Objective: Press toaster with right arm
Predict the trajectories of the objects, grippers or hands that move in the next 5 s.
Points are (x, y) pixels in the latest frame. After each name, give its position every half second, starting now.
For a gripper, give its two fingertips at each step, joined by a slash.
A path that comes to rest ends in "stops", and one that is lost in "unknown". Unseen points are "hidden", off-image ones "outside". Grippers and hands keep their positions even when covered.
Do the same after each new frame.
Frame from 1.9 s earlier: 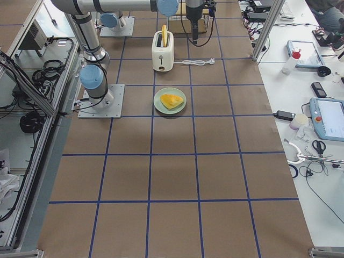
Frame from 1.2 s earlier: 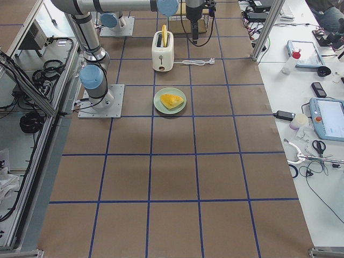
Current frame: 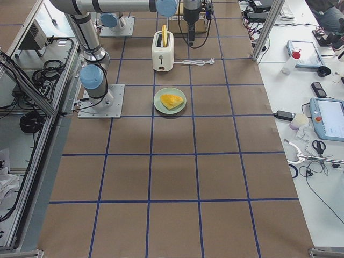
robot's right gripper: (190, 35)/(191, 46) (180, 38)/(179, 48) (178, 43)/(178, 54) (170, 50)/(170, 58) (165, 52)/(165, 52) (163, 55)/(163, 55) (162, 55)/(162, 55) (162, 54)/(162, 55) (162, 55)/(162, 55) (160, 56)/(160, 57) (160, 58)/(160, 58)

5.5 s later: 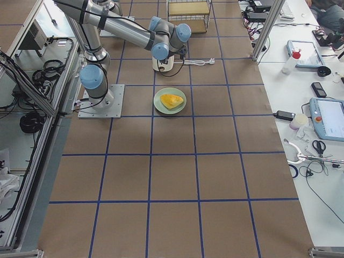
robot's right gripper: (161, 59)/(161, 59) (161, 61)/(161, 61) (162, 62)/(162, 62) (165, 60)/(165, 60) (175, 49)/(174, 49) (191, 38)/(190, 45) (203, 30)/(204, 41) (203, 31)/(206, 42) (201, 35)/(204, 45) (196, 38)/(198, 49) (196, 39)/(198, 50)

